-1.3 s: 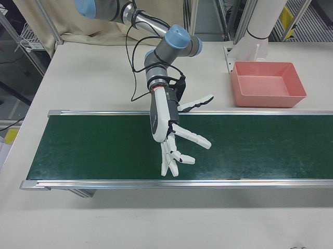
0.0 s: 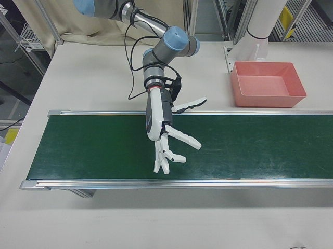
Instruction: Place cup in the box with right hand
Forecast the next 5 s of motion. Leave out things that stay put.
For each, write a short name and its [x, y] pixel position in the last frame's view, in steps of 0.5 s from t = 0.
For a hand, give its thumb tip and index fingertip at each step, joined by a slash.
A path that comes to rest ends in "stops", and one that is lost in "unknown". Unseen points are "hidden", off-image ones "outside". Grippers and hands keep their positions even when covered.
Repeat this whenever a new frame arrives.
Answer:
white five-fingered robot hand: [206, 99]/[200, 147] [206, 98]/[201, 147] [206, 98]/[201, 146] [207, 97]/[201, 145] [206, 96]/[200, 145] [204, 95]/[199, 144] [204, 95]/[198, 144] [203, 94]/[197, 143] [202, 94]/[196, 143] [202, 89]/[195, 140] [202, 88]/[195, 138]

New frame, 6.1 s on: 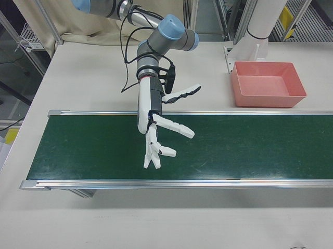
blue plastic cup: hidden hidden hidden hidden hidden hidden hidden [332, 146] [328, 146] [323, 145] [312, 145]
white five-fingered robot hand: [200, 86]/[194, 135] [208, 92]/[204, 140] [218, 100]/[215, 147] [229, 111]/[227, 155] [231, 115]/[229, 160] [228, 116]/[226, 164] [229, 118]/[227, 164] [231, 120]/[229, 163] [232, 121]/[230, 163] stops

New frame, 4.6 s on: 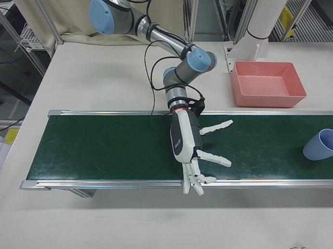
blue plastic cup: [322, 145] [310, 145] [299, 144] [288, 144] [277, 144] [266, 144] [255, 144] [244, 144] [233, 144] [231, 138] [230, 133]
white five-fingered robot hand: [232, 121]/[231, 165] [231, 122]/[229, 166] [231, 123]/[228, 166] [231, 124]/[228, 167] [234, 122]/[232, 166] [237, 121]/[237, 165] [240, 120]/[240, 164] [241, 120]/[241, 163] [242, 120]/[243, 162] [242, 119]/[243, 155] [241, 118]/[242, 147]

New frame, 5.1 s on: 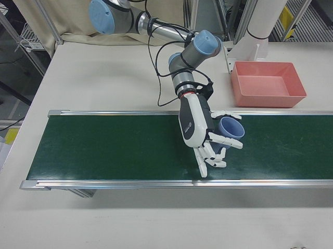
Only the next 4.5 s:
blue plastic cup: [229, 132] [257, 90] [282, 62] [286, 60] [282, 64] [277, 69] [266, 77] [255, 84] [249, 82] [243, 81]
white five-fingered robot hand: [241, 118]/[242, 146] [266, 73]/[275, 100] [284, 40]/[302, 70] [287, 35]/[306, 65] [284, 40]/[299, 69] [280, 46]/[292, 73] [282, 41]/[292, 69] [280, 38]/[290, 67] [257, 48]/[265, 82] [233, 58]/[241, 98]

